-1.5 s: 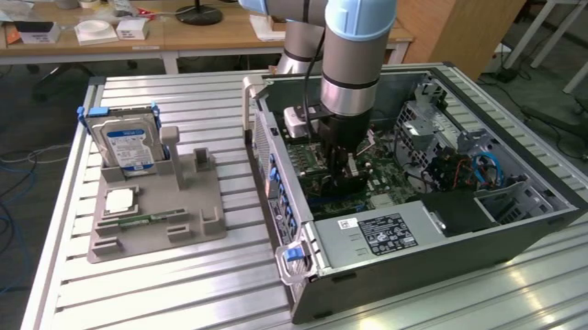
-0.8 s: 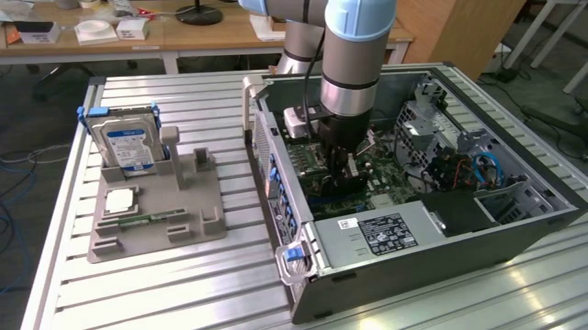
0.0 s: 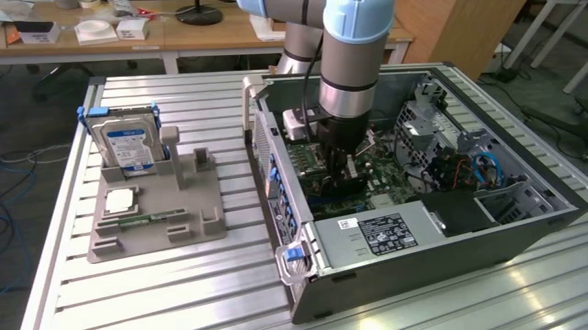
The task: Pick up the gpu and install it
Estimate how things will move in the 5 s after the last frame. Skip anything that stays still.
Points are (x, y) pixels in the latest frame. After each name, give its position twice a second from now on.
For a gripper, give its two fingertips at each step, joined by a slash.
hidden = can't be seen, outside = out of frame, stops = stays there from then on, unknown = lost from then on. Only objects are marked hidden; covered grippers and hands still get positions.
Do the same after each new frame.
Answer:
gripper: (330, 185)/(334, 192) (330, 185)/(333, 192) (330, 185)/(333, 192) (330, 185)/(333, 192) (330, 185)/(333, 192) (329, 184)/(333, 193) (330, 183)/(334, 193) (330, 181)/(335, 190) (331, 178)/(336, 187) (332, 175)/(337, 184) (333, 172)/(338, 181)

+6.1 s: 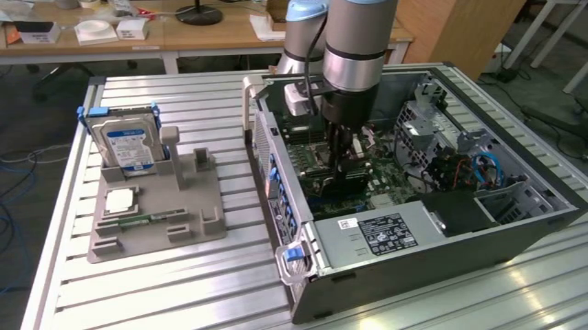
gripper: (334, 167)/(339, 177) (335, 166)/(340, 175) (336, 170)/(337, 172) (331, 172)/(331, 172) (322, 174)/(322, 174) (319, 175)/(319, 175) (314, 177)/(314, 177) (312, 177)/(312, 177) (312, 178)/(312, 178) stops

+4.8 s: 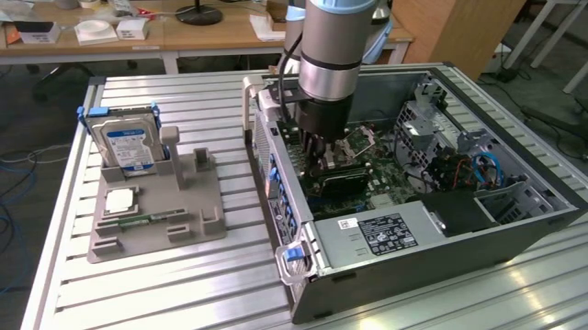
gripper: (310, 182)/(310, 182) (310, 182)/(310, 182) (310, 182)/(310, 182) (311, 180)/(311, 180) (311, 176)/(311, 176) (310, 176)/(310, 176) (307, 177)/(307, 177) (304, 176)/(304, 176) (304, 172)/(304, 172) (299, 166)/(299, 166) (295, 166)/(295, 166)

